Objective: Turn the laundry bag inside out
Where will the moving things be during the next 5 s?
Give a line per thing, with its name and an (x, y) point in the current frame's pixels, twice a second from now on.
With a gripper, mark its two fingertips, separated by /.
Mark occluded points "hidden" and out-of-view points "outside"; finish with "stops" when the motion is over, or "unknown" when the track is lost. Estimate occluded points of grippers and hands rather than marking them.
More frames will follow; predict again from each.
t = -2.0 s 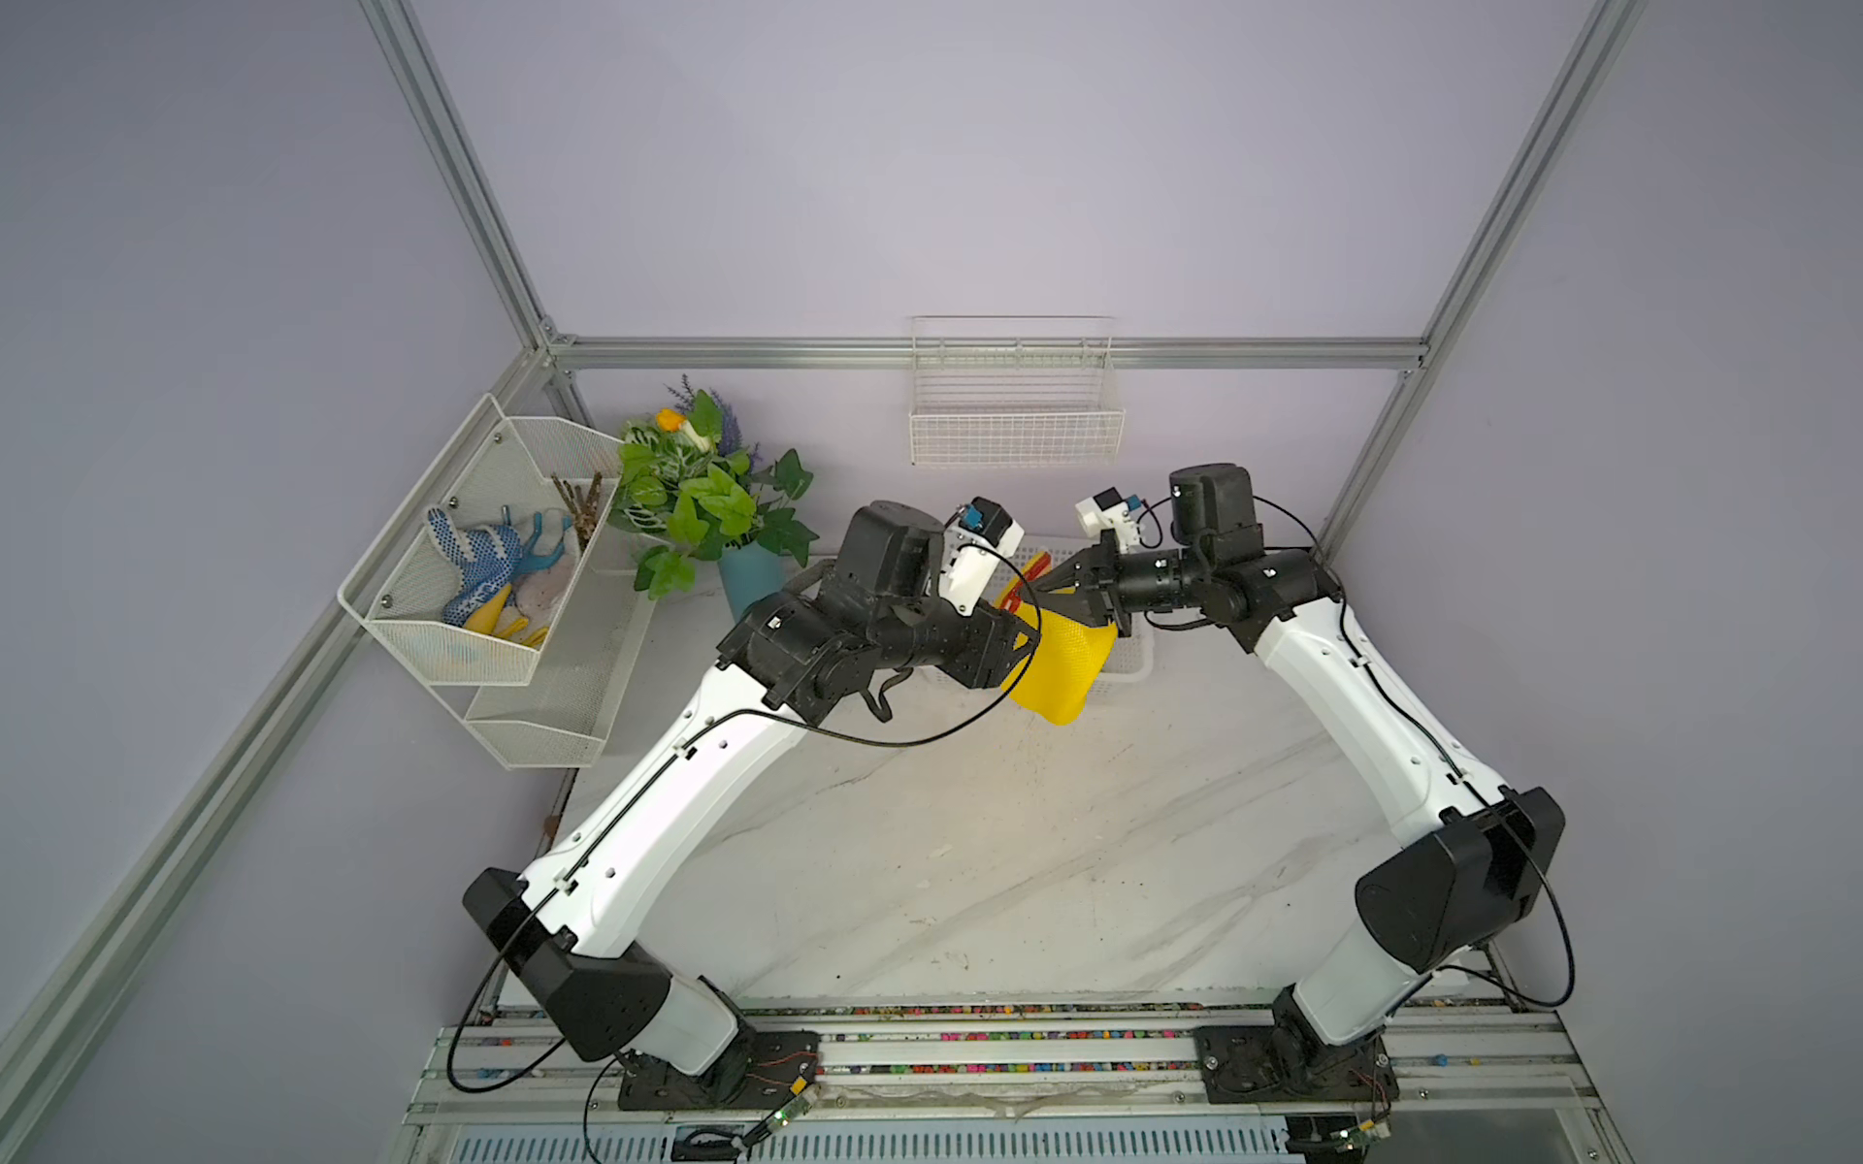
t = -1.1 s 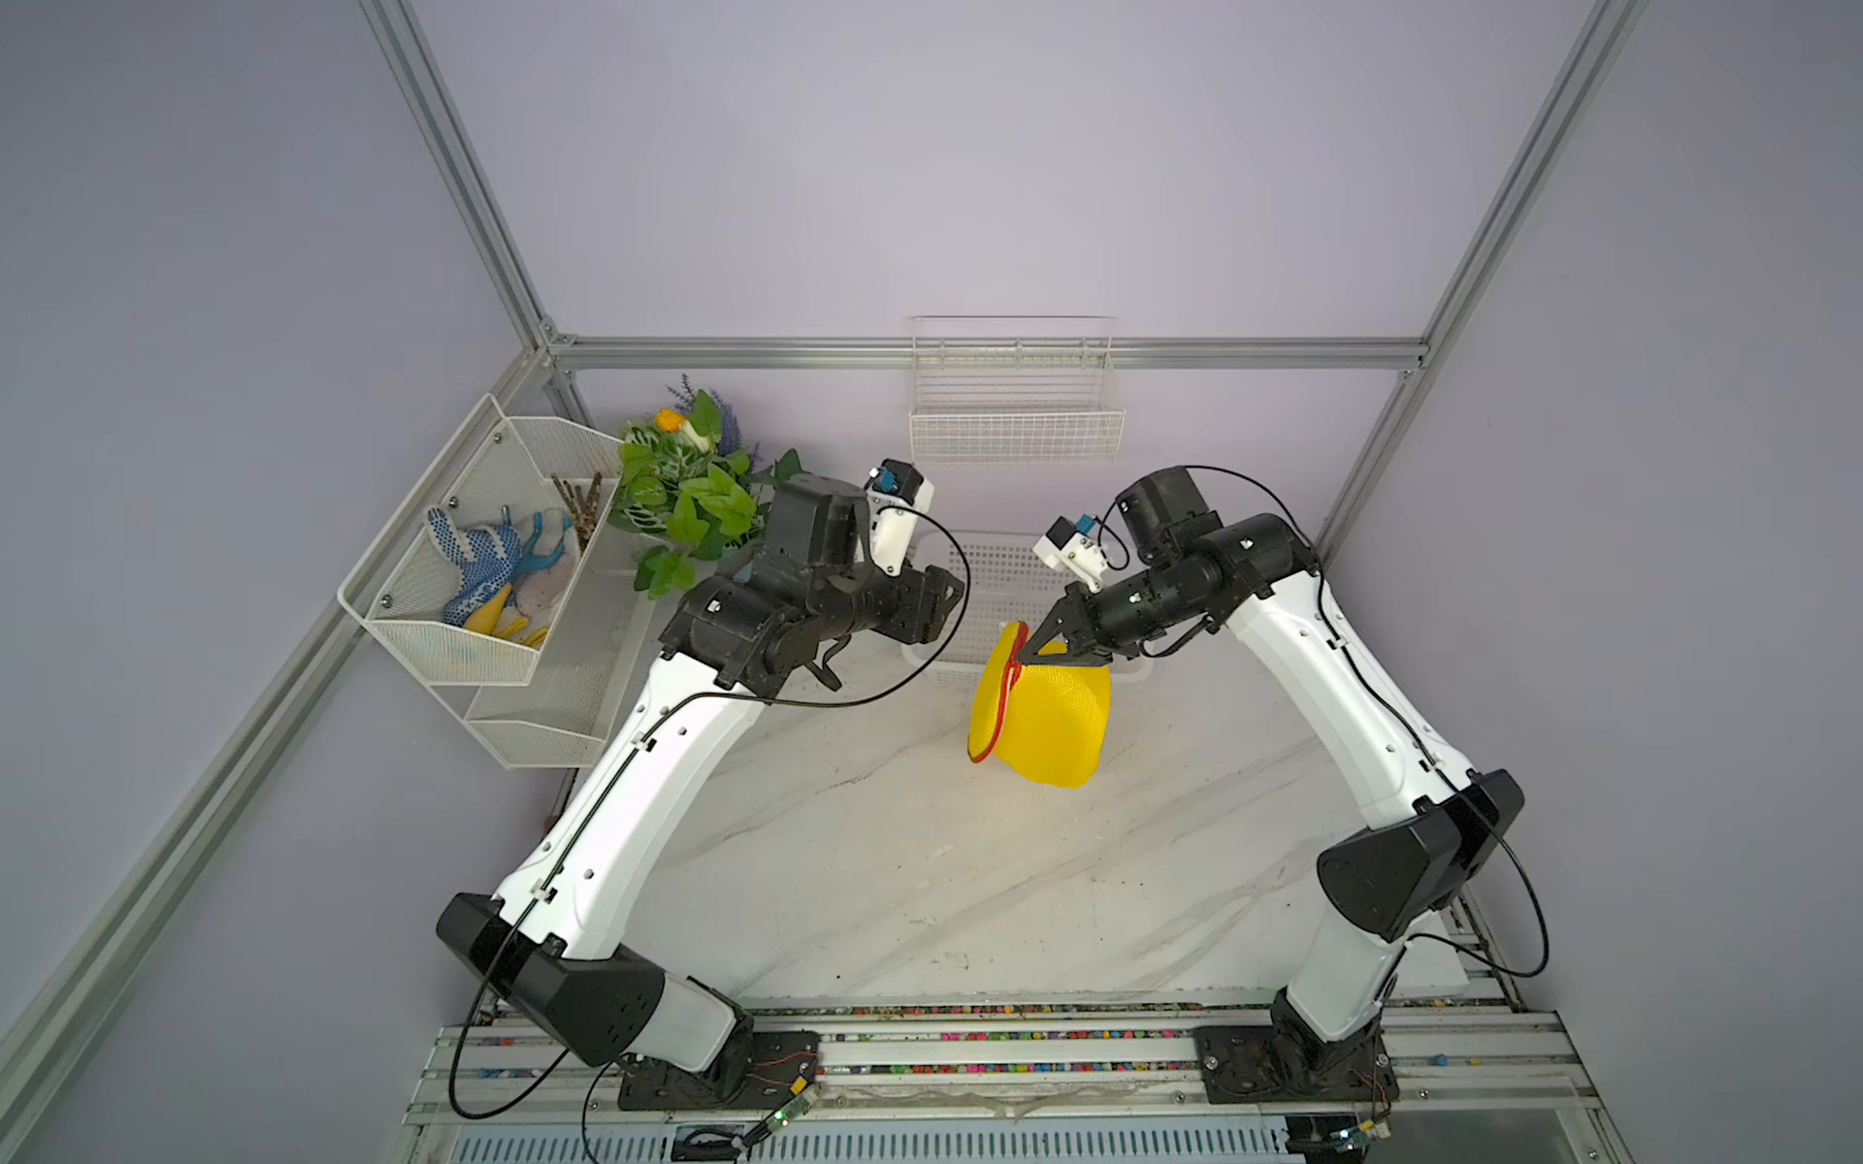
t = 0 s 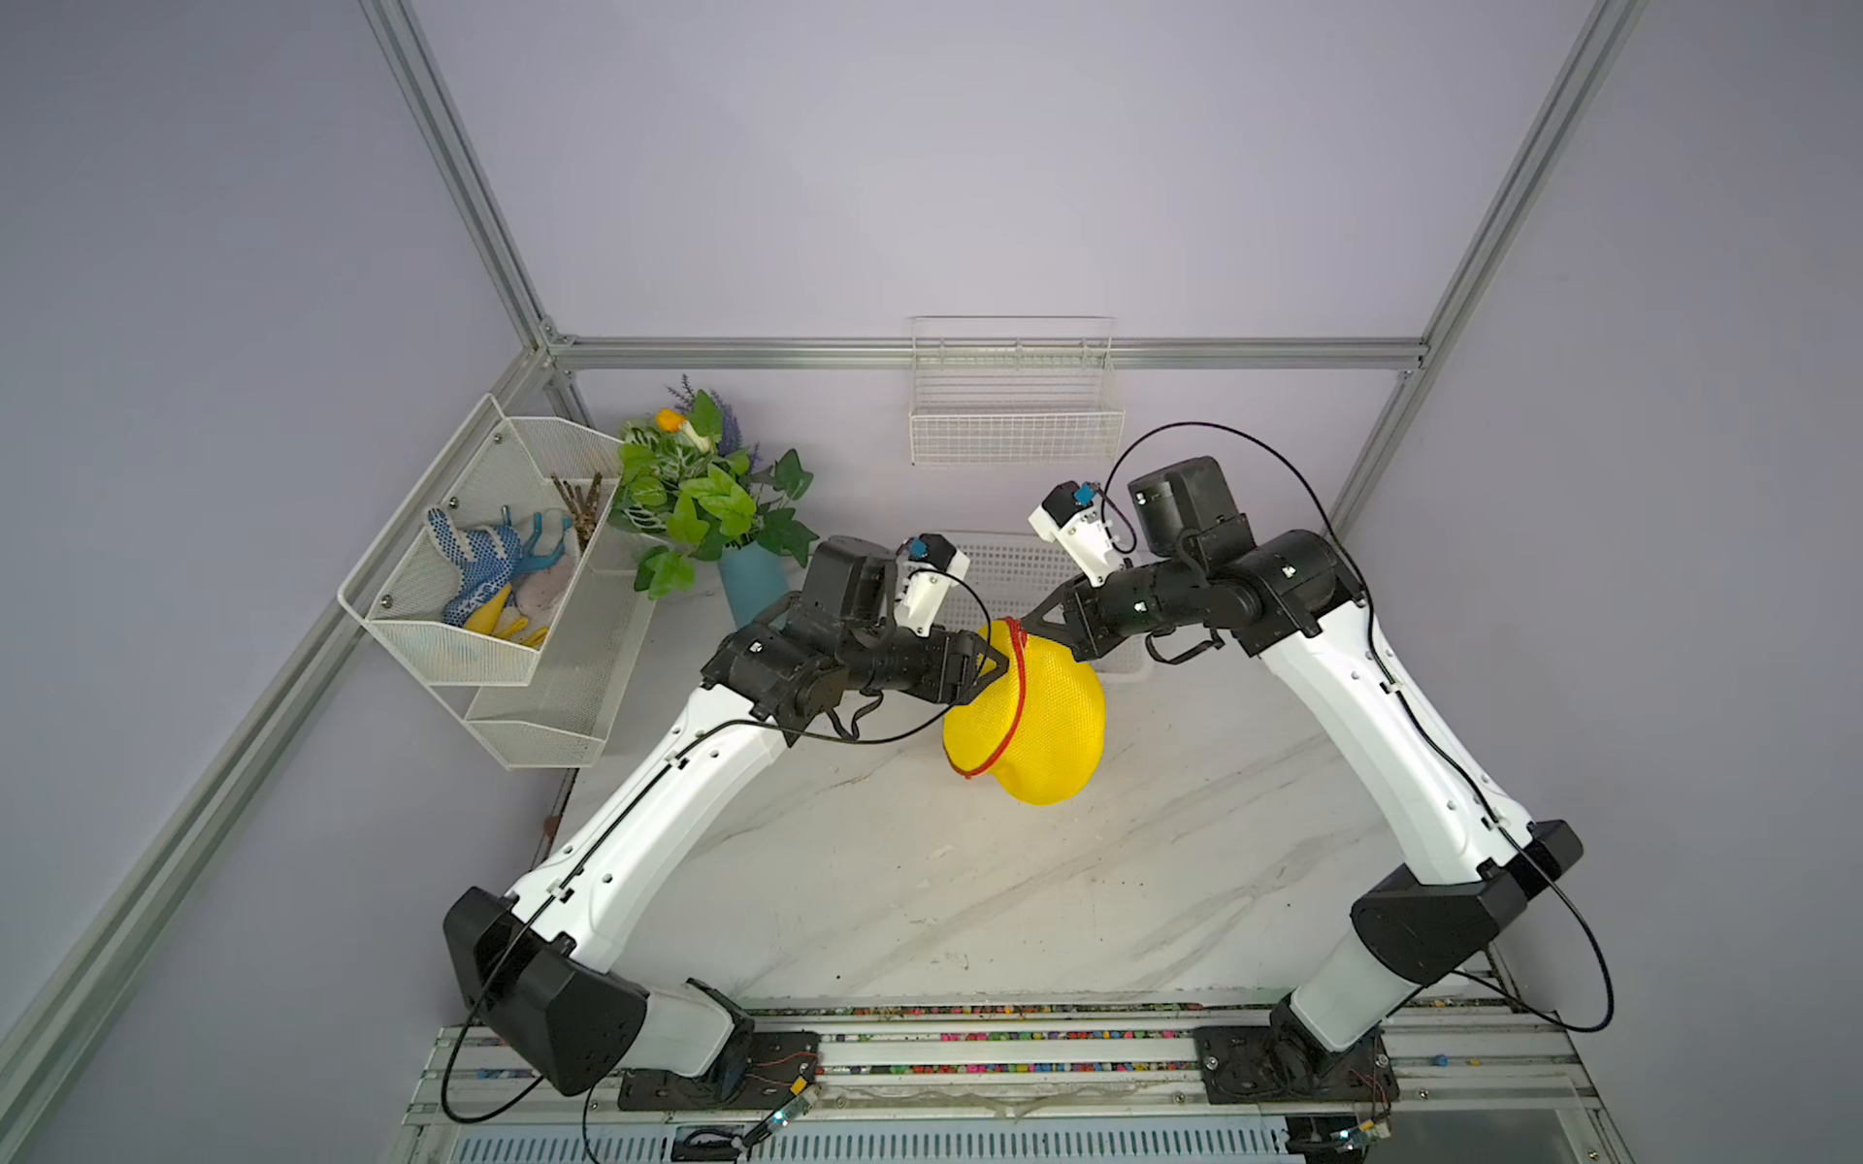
yellow mesh laundry bag with red trim: (1028, 713) (1022, 697) (974, 722) (986, 746) (1014, 770) (1023, 785) (997, 771) (1019, 763) (1007, 748) (982, 735) (954, 730)
robot's left gripper: (965, 654)/(1006, 665) (932, 662)/(978, 675) (888, 620)/(938, 636) (905, 627)/(972, 646) (850, 579)/(917, 576) (964, 635)/(997, 616) (975, 680)/(990, 666) (977, 702)/(990, 688) (995, 720)/(1000, 715) (990, 694)/(992, 694) (944, 695)/(946, 695)
robot's right gripper: (1026, 625)/(1028, 624) (1008, 624)/(1009, 623) (1000, 657)/(1001, 656) (1003, 639)/(1004, 638) (1009, 678)/(1010, 677) (1013, 708)/(1013, 706) (1004, 695)/(1005, 693) (1002, 670)/(1002, 670) (995, 656)/(995, 656) (1022, 649)/(1023, 649) (1014, 652)/(1015, 653)

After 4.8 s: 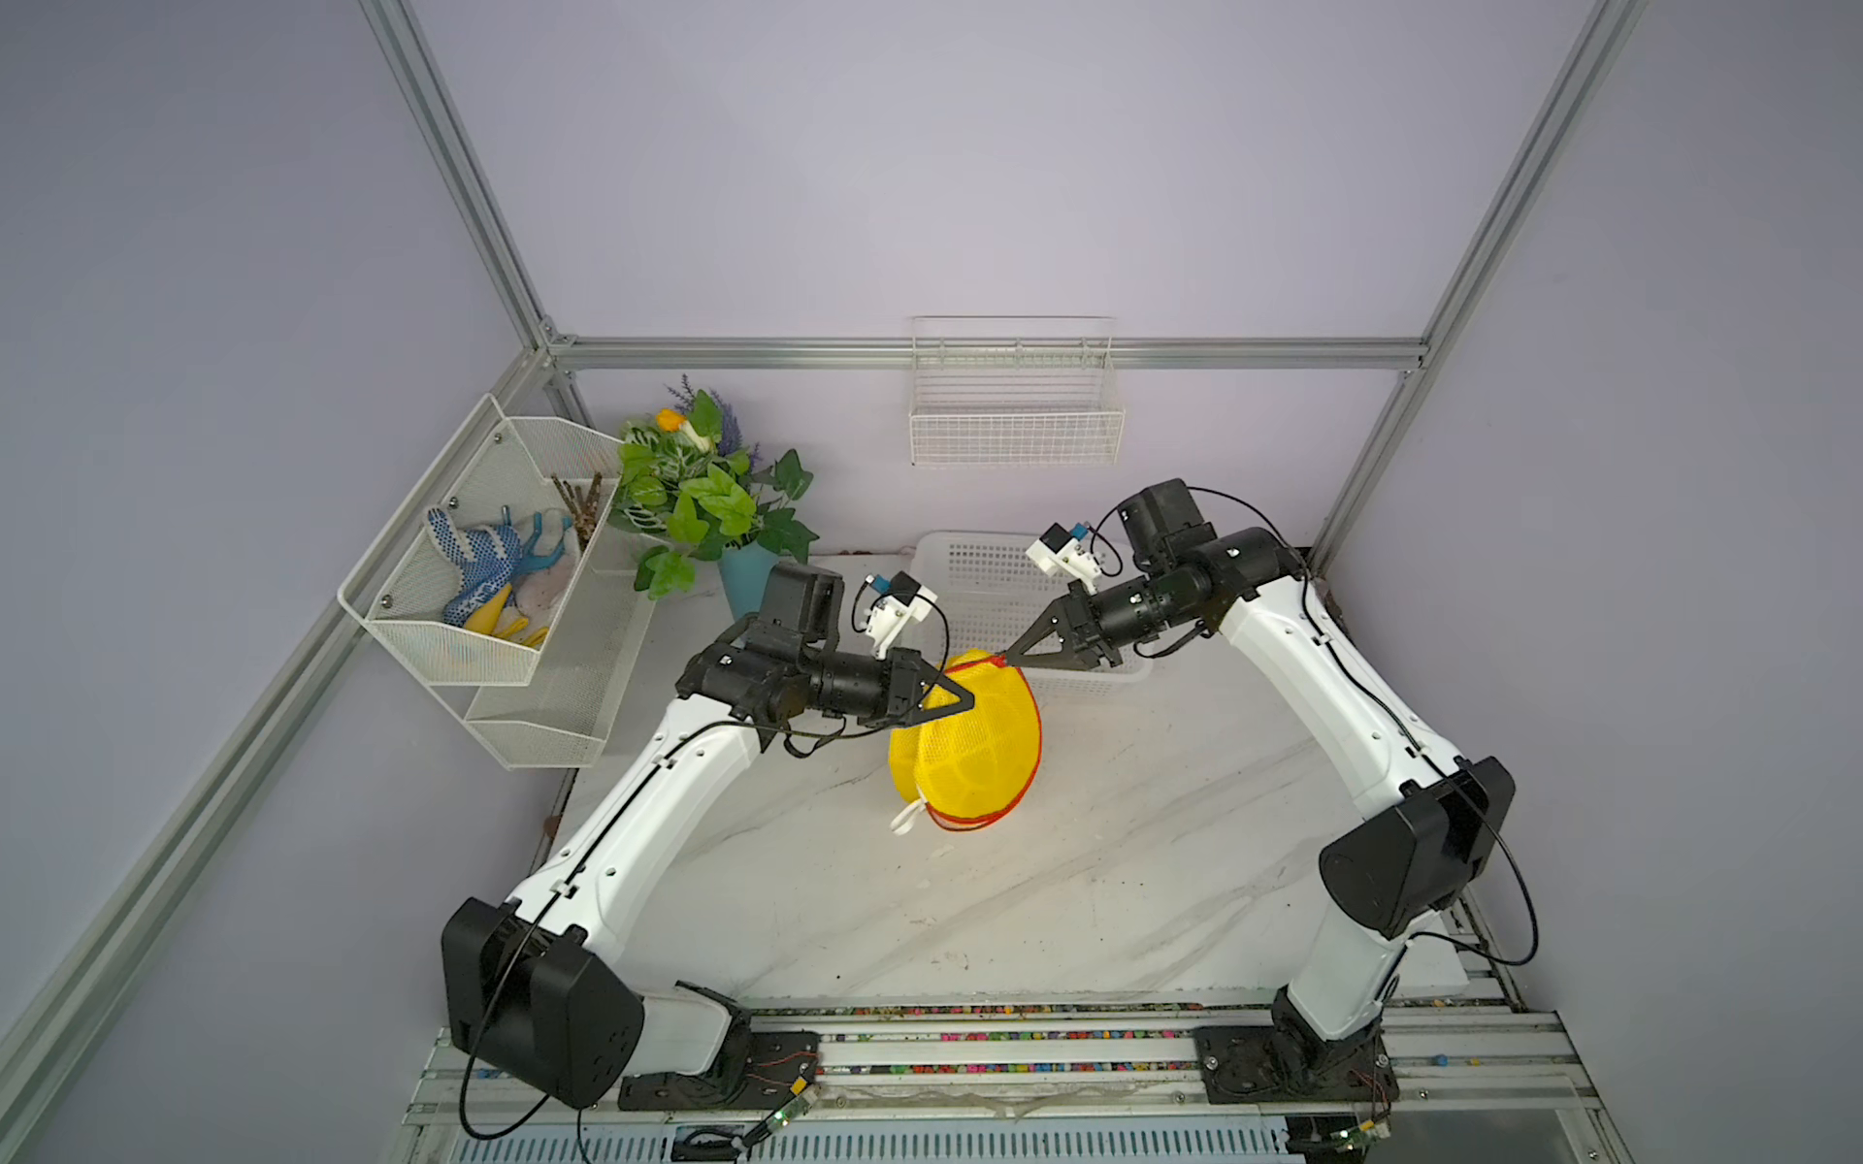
yellow mesh laundry bag with red trim: (967, 742) (934, 713) (891, 652) (915, 652) (937, 666) (942, 674) (943, 687) (941, 692) (940, 696) stops
robot's left gripper: (967, 702)/(969, 701) (939, 689)/(942, 690) (863, 609)/(864, 609) (895, 621)/(896, 621) (925, 634)/(926, 633) (930, 640)/(931, 639) (934, 651)/(935, 650) (933, 656)/(935, 655) (936, 663)/(937, 662) stops
robot's right gripper: (1015, 656)/(1016, 656) (1013, 647)/(1014, 648) (1083, 648)/(1085, 649) (1025, 527)/(1023, 544) (965, 547)/(964, 563) (958, 573)/(959, 588) (954, 595)/(955, 613) (951, 602)/(952, 619) (947, 625)/(947, 626) (954, 618)/(955, 644) (954, 611)/(958, 636)

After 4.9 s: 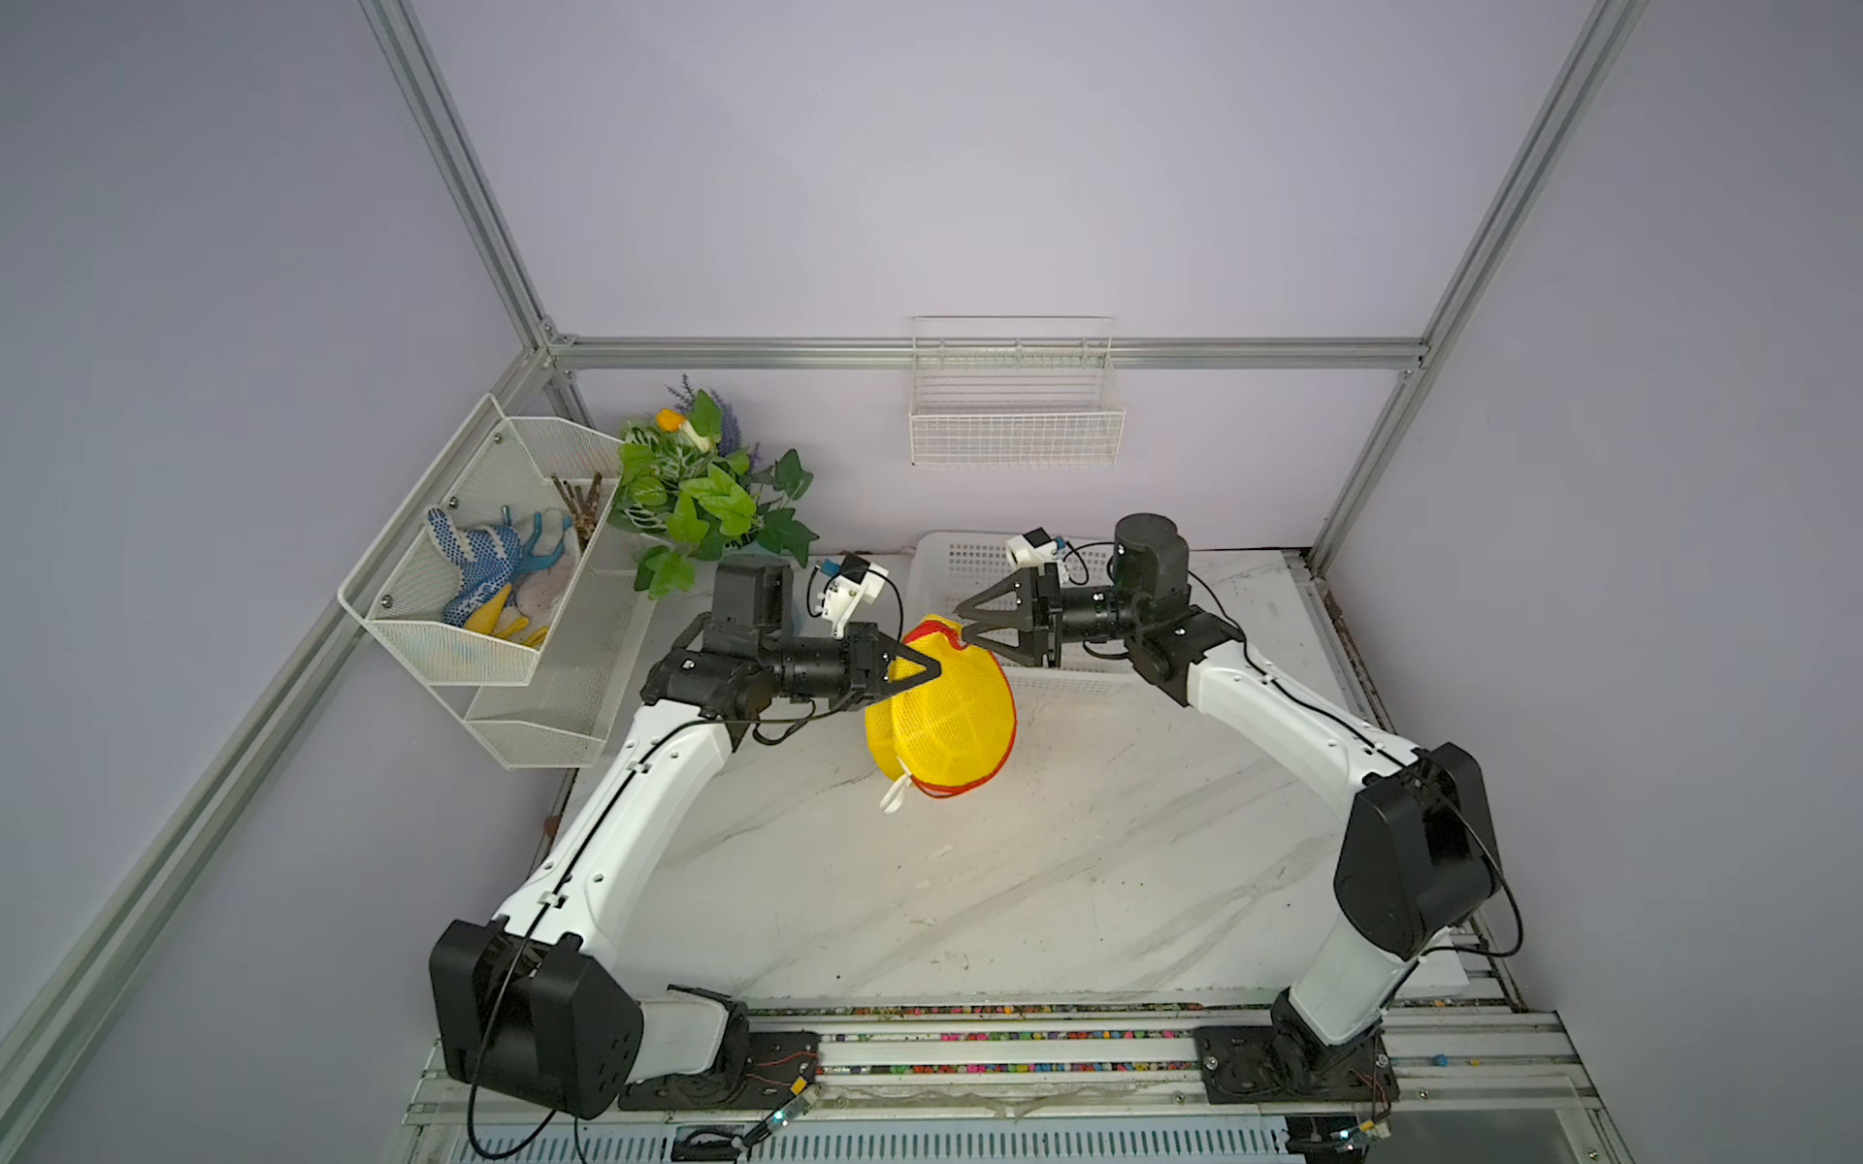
robot's right gripper: (959, 611)/(963, 636) (948, 621)/(950, 647) (951, 633)/(952, 661) (943, 626)/(940, 657) (940, 619)/(931, 637) (972, 590)/(958, 606) (1001, 563)/(993, 587) (987, 585)/(984, 611) (963, 598)/(959, 624) (966, 600)/(962, 613) (975, 608)/(975, 610)

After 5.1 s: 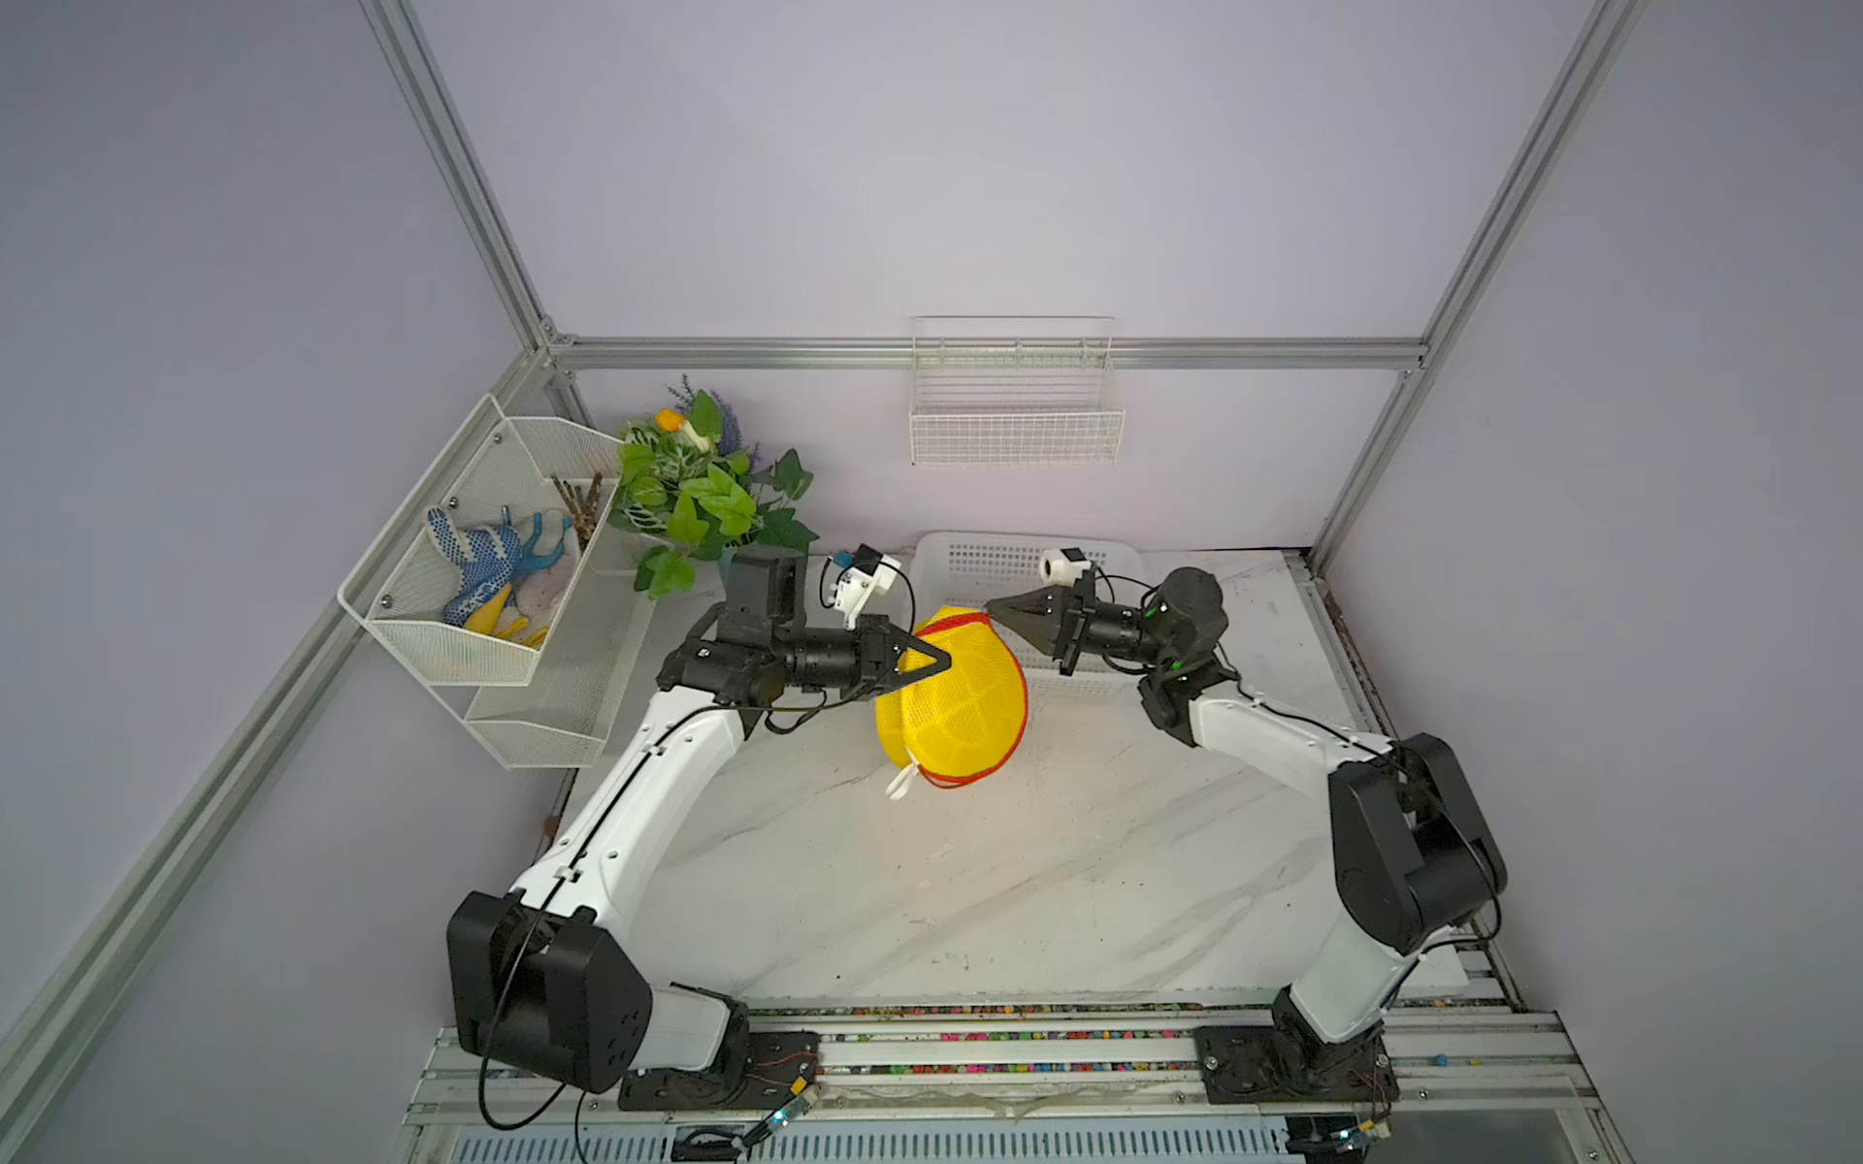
yellow mesh laundry bag with red trim: (952, 698) (963, 703) (974, 708) (987, 673) (986, 675) (967, 698) (969, 686) (937, 662) (933, 669) (955, 656) (985, 652)
robot's left gripper: (946, 663)/(947, 662) (938, 667)/(955, 657) (940, 617)/(982, 608) (900, 599)/(970, 621) (895, 593)/(967, 628) (933, 609)/(999, 649) (954, 635)/(997, 659) (967, 655)/(970, 657) (934, 613)/(953, 617) (928, 583)/(971, 597) (968, 610)/(1014, 633)

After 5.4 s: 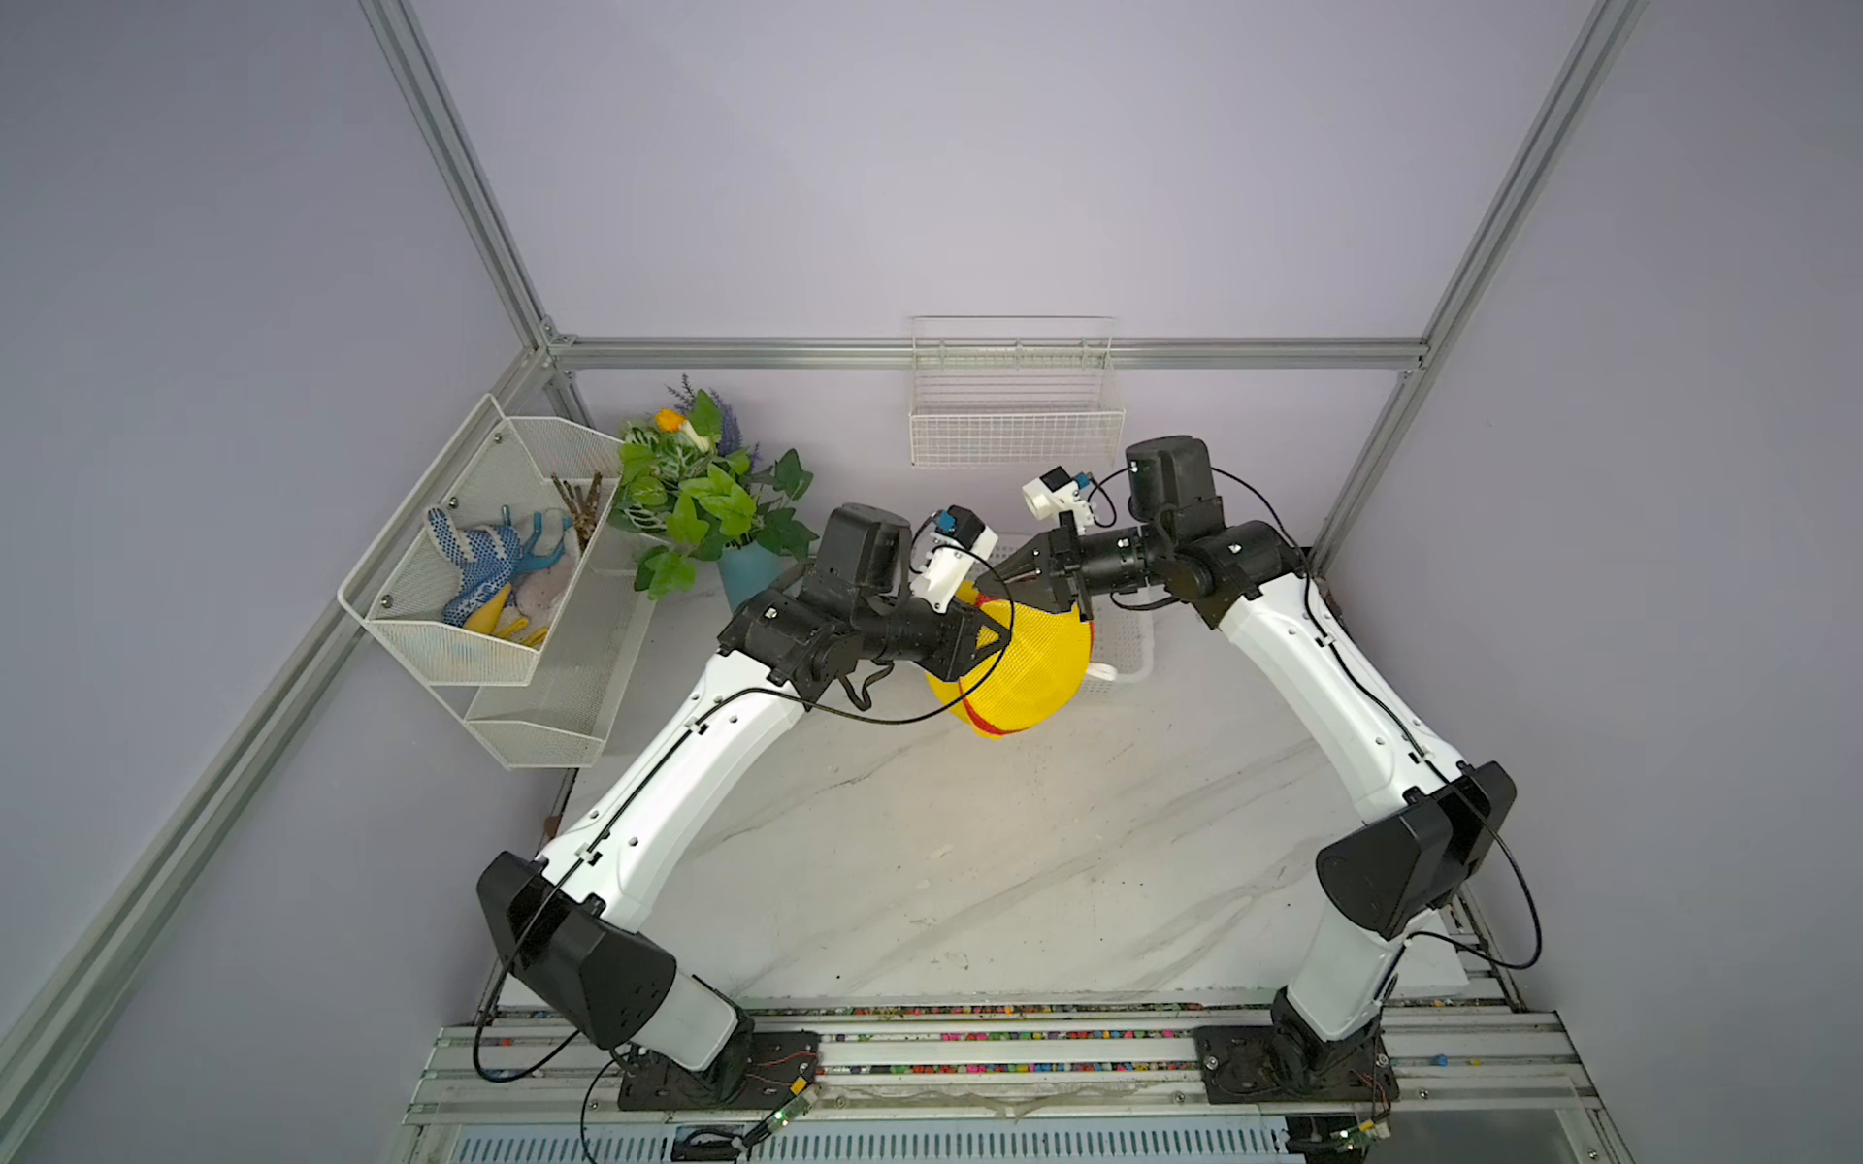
yellow mesh laundry bag with red trim: (1010, 652) (963, 654) (955, 672) (952, 677) (947, 627) (1007, 649) (1029, 682) (1039, 713) (1028, 730) (1003, 715) (1013, 741)
robot's left gripper: (994, 630)/(1009, 639) (986, 653)/(989, 655) (977, 654)/(980, 655) (970, 646)/(972, 647) (927, 590)/(929, 590) (917, 597)/(947, 602) (913, 598)/(961, 611) (929, 628)/(982, 641) (973, 690)/(1033, 714) (1012, 706)/(1014, 707) (1008, 725)/(1009, 723)
robot's right gripper: (979, 585)/(979, 587) (999, 612)/(1000, 613) (1014, 592)/(1015, 593) (1032, 598)/(1033, 599) (1057, 597)/(1057, 598) (1057, 559)/(1057, 560) (1029, 564)/(1029, 565) (1017, 668)/(1018, 669) (1001, 627)/(1001, 628) (1004, 614)/(1024, 636) (1117, 540)/(1136, 581)

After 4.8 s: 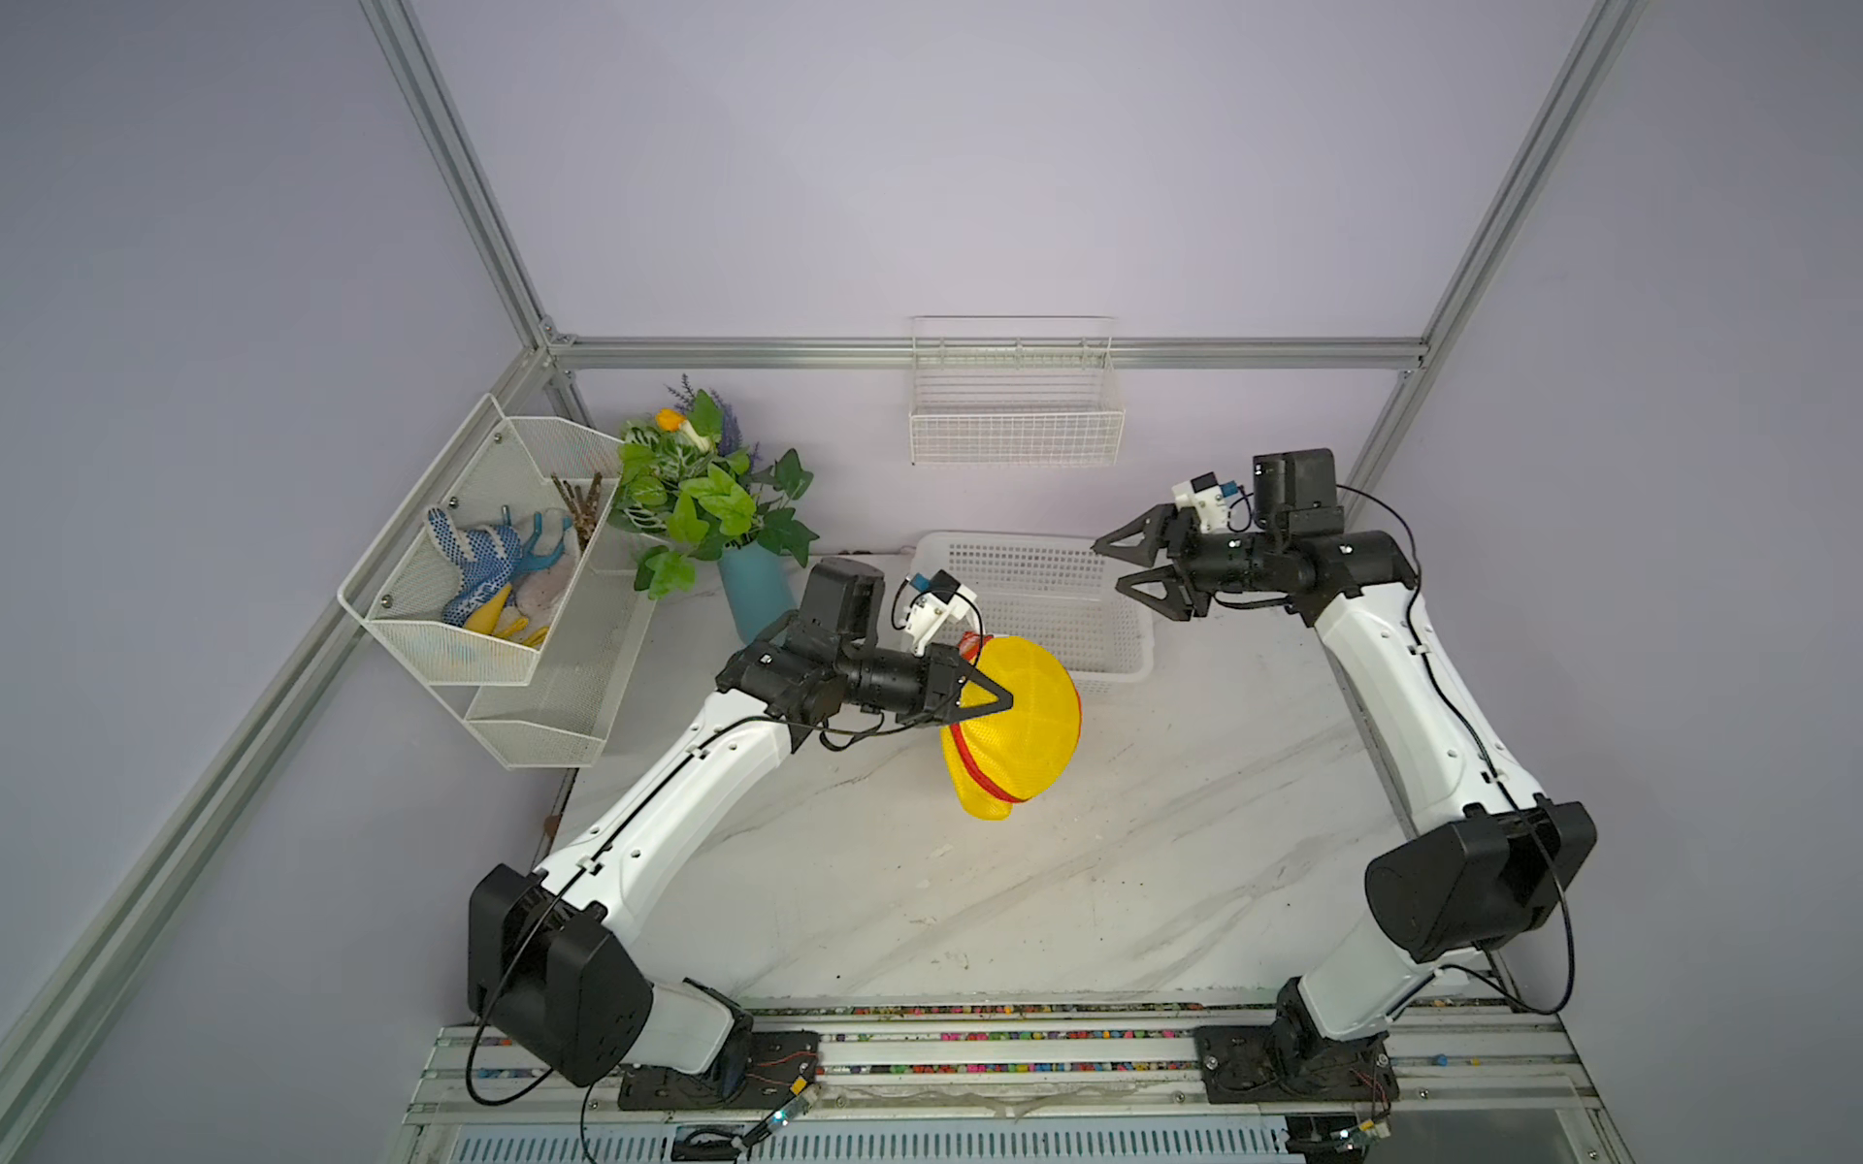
yellow mesh laundry bag with red trim: (1013, 722) (1013, 771) (1002, 786) (992, 800) (981, 815) stops
robot's left gripper: (1009, 704)/(1011, 703) (1003, 749)/(1009, 739) (931, 833)/(977, 806) (839, 732)/(905, 717) (659, 725)/(744, 706) (650, 736)/(724, 713) (684, 726)/(755, 709) (694, 712)/(766, 700) stops
robot's right gripper: (1094, 546)/(1114, 585) (1122, 552)/(1139, 594) (1122, 565)/(1140, 607) (1121, 640)/(1150, 678) (1232, 664)/(1311, 681) (1199, 705)/(1270, 717) (1186, 700)/(1256, 705) stops

